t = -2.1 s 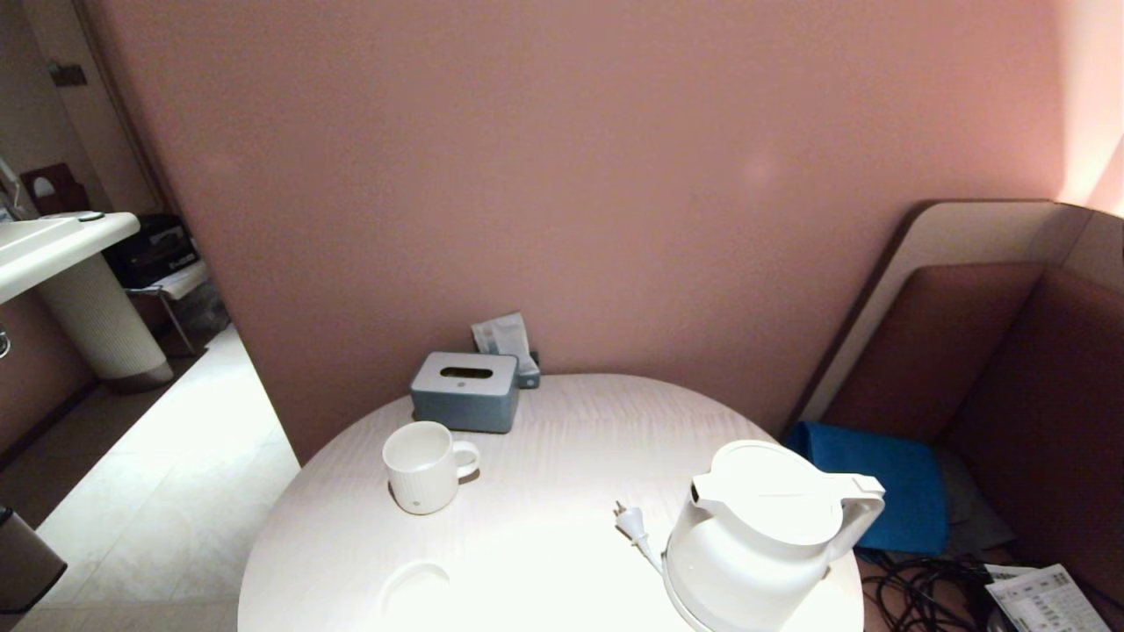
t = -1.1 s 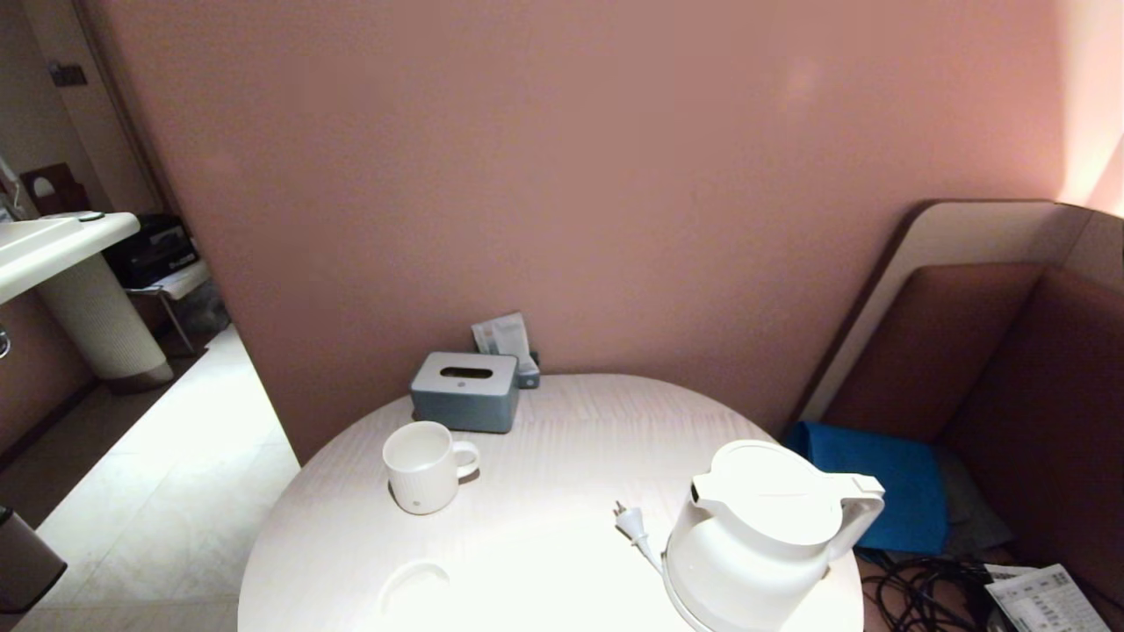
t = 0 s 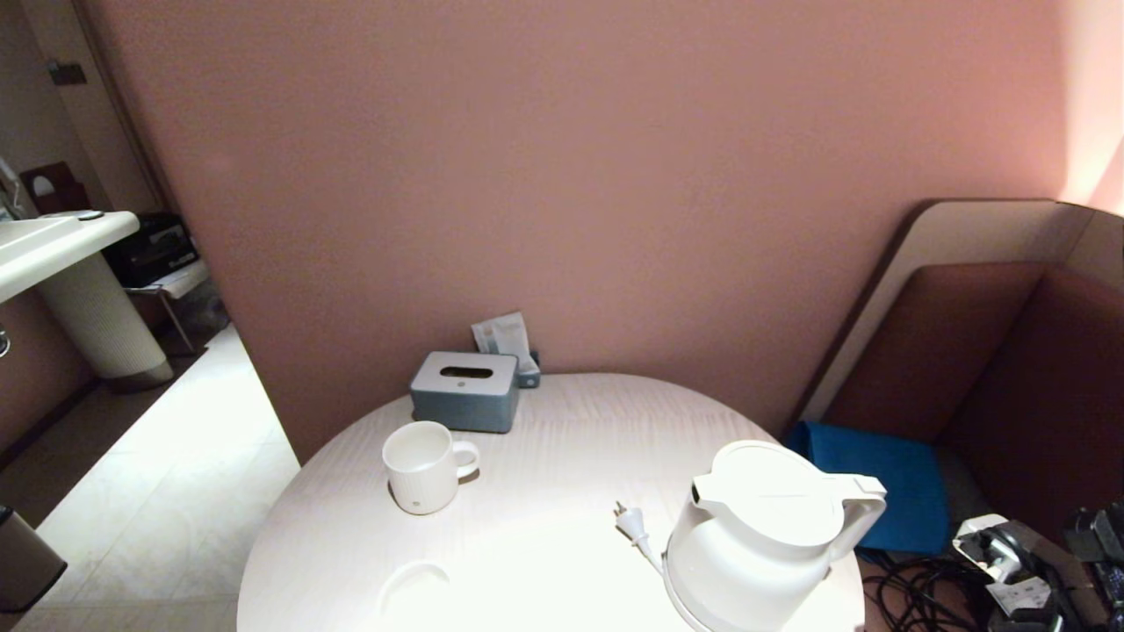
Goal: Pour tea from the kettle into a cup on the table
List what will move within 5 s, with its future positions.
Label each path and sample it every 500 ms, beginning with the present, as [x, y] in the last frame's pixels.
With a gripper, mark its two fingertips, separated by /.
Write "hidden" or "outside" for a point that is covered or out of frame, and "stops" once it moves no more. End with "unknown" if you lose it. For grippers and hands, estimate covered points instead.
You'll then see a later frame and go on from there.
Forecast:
robot's right gripper: outside [876, 551]/[878, 551] [873, 538]/[876, 538] [872, 536]/[874, 536] [875, 542]/[877, 542] [868, 538]/[870, 537] [871, 538]/[873, 538] [848, 538]/[890, 534] [826, 518]/[888, 515] [813, 495]/[881, 496] [816, 493]/[887, 495]

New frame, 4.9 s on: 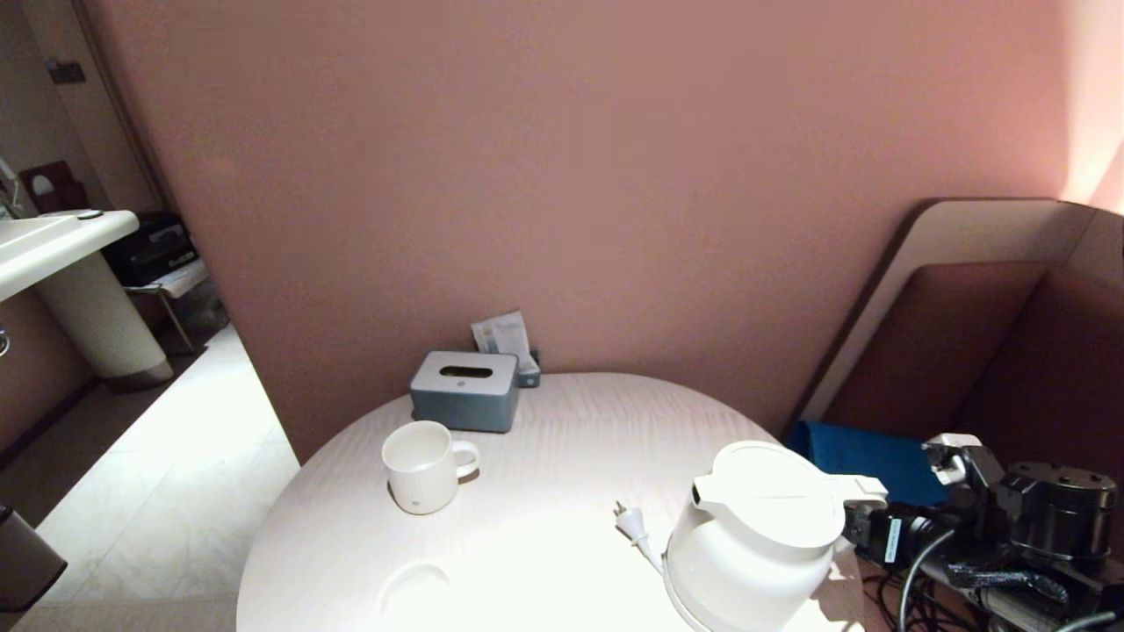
robot's right gripper: [816, 495]/[887, 496] [815, 496]/[886, 497] [814, 488]/[885, 489] [813, 492]/[885, 493] [813, 492]/[885, 492] [813, 494]/[885, 494] [811, 493]/[882, 493] [817, 498]/[878, 497] [844, 498]/[854, 497] [839, 493]/[849, 492] [842, 461]/[855, 461]

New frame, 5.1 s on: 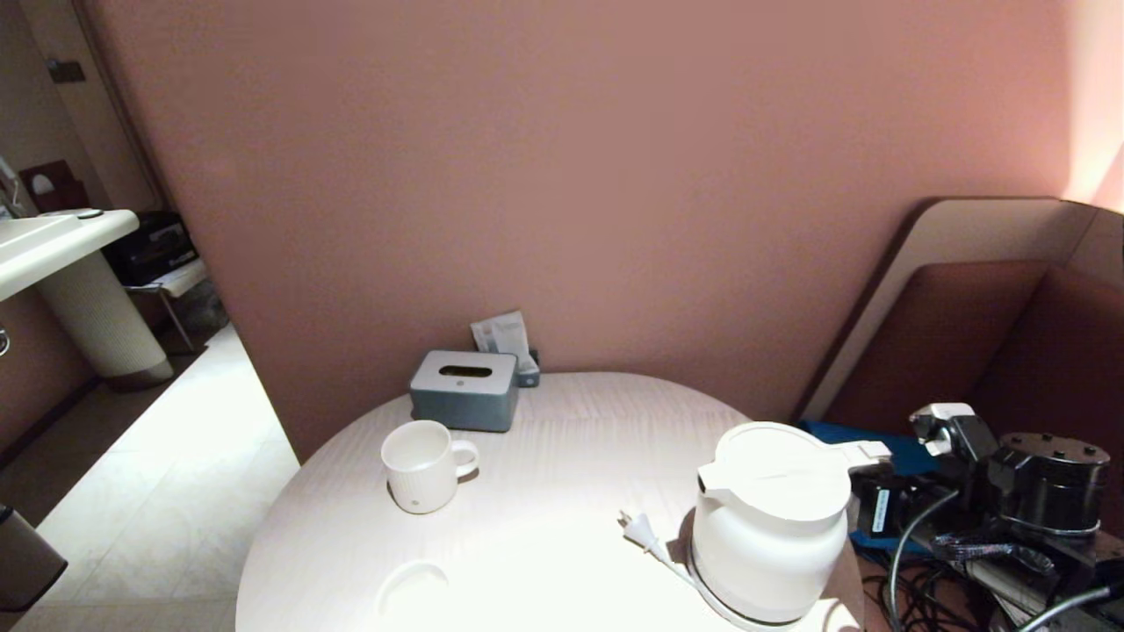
white electric kettle: [776, 521] [763, 497] [741, 457] [704, 447] [644, 448] [603, 477] [562, 507] [528, 531] stops
robot's right gripper: [842, 459]/[855, 459] [832, 428]/[845, 427] [814, 380]/[829, 379] [783, 363]/[798, 361] [713, 361]/[729, 357] [645, 381]/[661, 377] [617, 408]/[634, 403] [602, 438]/[618, 432] [599, 438]/[614, 430] [591, 427]/[606, 418] [580, 421]/[594, 411]

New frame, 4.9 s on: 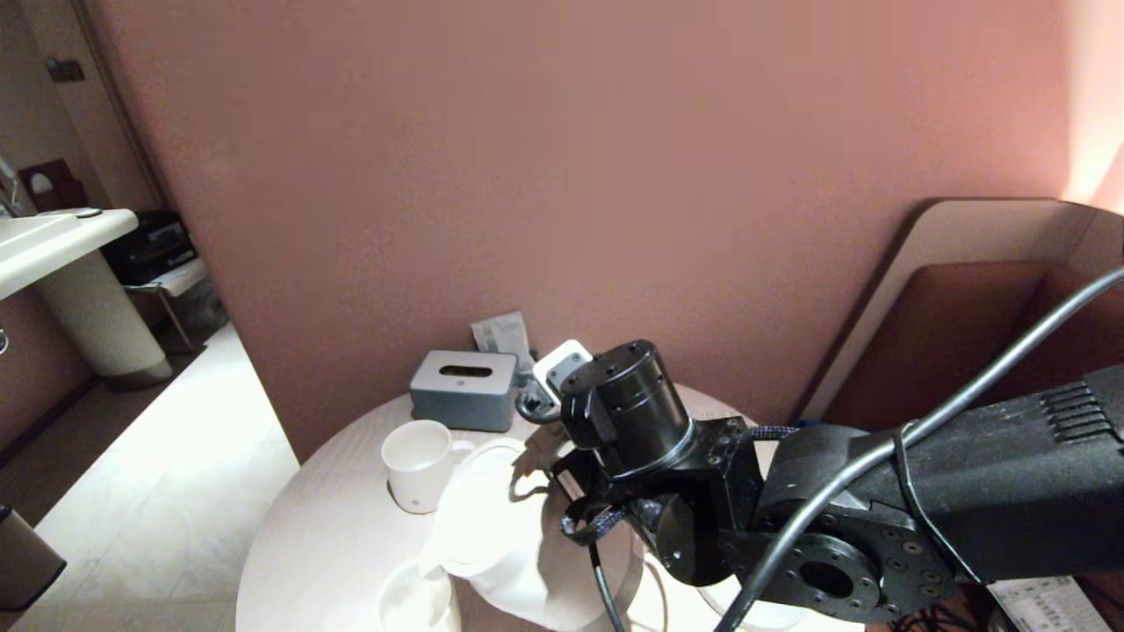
white electric kettle: [532, 528] [531, 527] [525, 526] [521, 523] [519, 513] [516, 505] [515, 501] [517, 497] [520, 493] [519, 497] [516, 503]
robot's right gripper: [582, 422]/[596, 412] [575, 417]/[588, 407] [561, 410]/[575, 399] [558, 409]/[570, 397] [554, 398]/[567, 386] [551, 392]/[563, 379] stops

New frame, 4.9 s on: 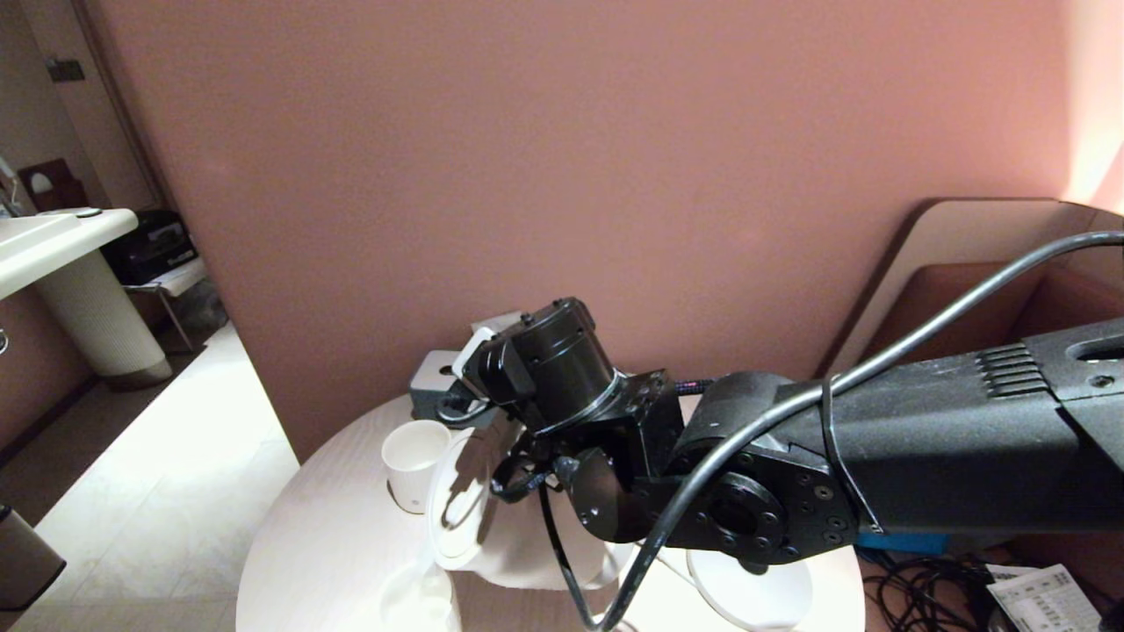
white electric kettle: [518, 502] [512, 505] [511, 492] [511, 478] [518, 467] [543, 469] [589, 474] [665, 483] [713, 498] [748, 503] [765, 512]
robot's right gripper: [548, 391]/[559, 378] [541, 395]/[553, 382] [549, 400]/[562, 390] [569, 417]/[584, 411] [602, 385]/[617, 384] [630, 397]/[646, 398] [673, 410]/[688, 412] [742, 421]/[757, 423] [792, 438]/[807, 441] [821, 449]/[836, 451] [843, 463]/[857, 467]

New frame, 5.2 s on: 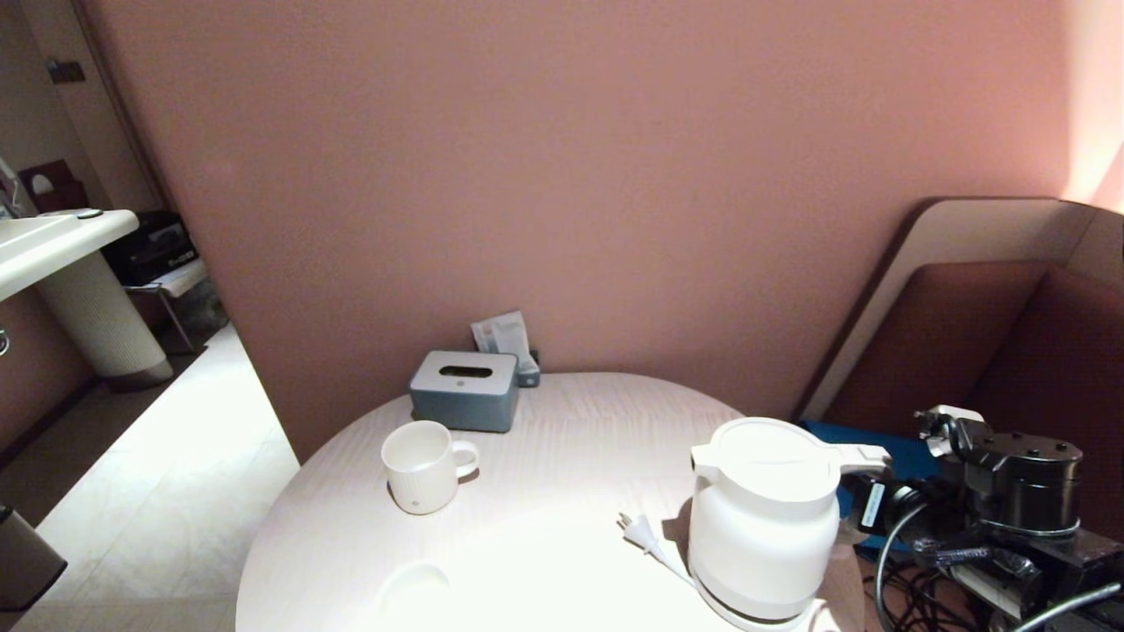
robot's right gripper: [845, 465]/[859, 469] [850, 476]/[863, 479] [855, 488]/[867, 490] [845, 495]/[857, 496] [843, 495]/[855, 496] [829, 496]/[868, 500] [822, 499]/[885, 505] [829, 502]/[904, 507] [857, 510]/[945, 507] [977, 501]/[1093, 501] outside

